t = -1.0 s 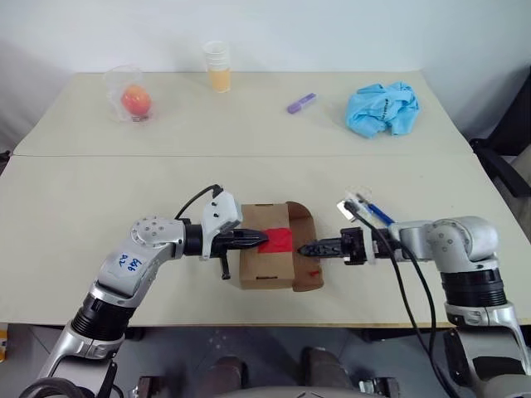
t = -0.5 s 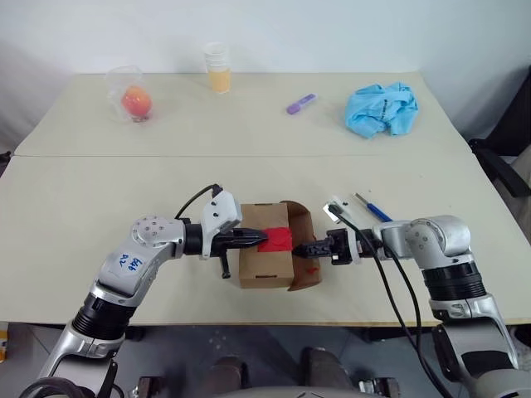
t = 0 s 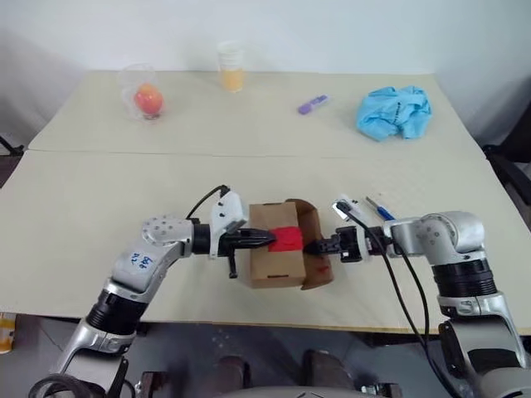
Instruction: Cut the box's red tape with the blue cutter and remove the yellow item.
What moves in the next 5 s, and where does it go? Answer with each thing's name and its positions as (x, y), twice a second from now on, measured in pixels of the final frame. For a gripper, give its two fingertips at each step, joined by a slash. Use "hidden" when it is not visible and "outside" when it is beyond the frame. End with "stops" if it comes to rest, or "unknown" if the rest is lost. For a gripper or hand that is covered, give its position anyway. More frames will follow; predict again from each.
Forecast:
cardboard box with red tape: (290, 244) (340, 222) (351, 215) (347, 215) (343, 216) (340, 216) (348, 216) (349, 218) (334, 225) stops
yellow plush toy: hidden hidden hidden hidden hidden hidden hidden (319, 238) (301, 242) (294, 244) (294, 244)
left gripper: (276, 236)/(276, 239) (313, 219)/(313, 221) (304, 226)/(304, 228) (302, 223)/(302, 226) (301, 221)/(301, 224) (323, 222)/(323, 225) (328, 225)/(328, 228) (305, 229)/(306, 233) (274, 228)/(280, 236) (214, 233)/(227, 252) (150, 235)/(166, 260)
right gripper: (302, 248)/(302, 250) (354, 221)/(354, 224) (362, 206)/(362, 209) (354, 205)/(355, 207) (347, 203)/(348, 205) (340, 202)/(342, 205) (359, 202)/(361, 205) (372, 208)/(373, 210) (357, 222)/(358, 224) (376, 195)/(368, 214) (397, 190)/(385, 233)

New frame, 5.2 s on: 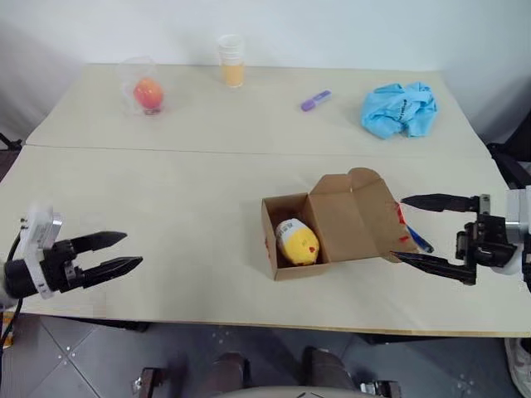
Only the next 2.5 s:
yellow plush toy: (294, 244) (294, 244) (297, 242) (305, 229) (213, 215) (120, 201)
left gripper: (128, 235)/(144, 259) (265, 219)/(270, 258) (295, 224)/(297, 255) (303, 214)/(305, 230) (209, 205)/(217, 215) (114, 197)/(128, 201)
right gripper: (400, 201)/(390, 253) (423, 206)/(407, 257) (414, 211)/(396, 261) (412, 211)/(392, 261) (375, 201)/(357, 251) (337, 192)/(323, 240)

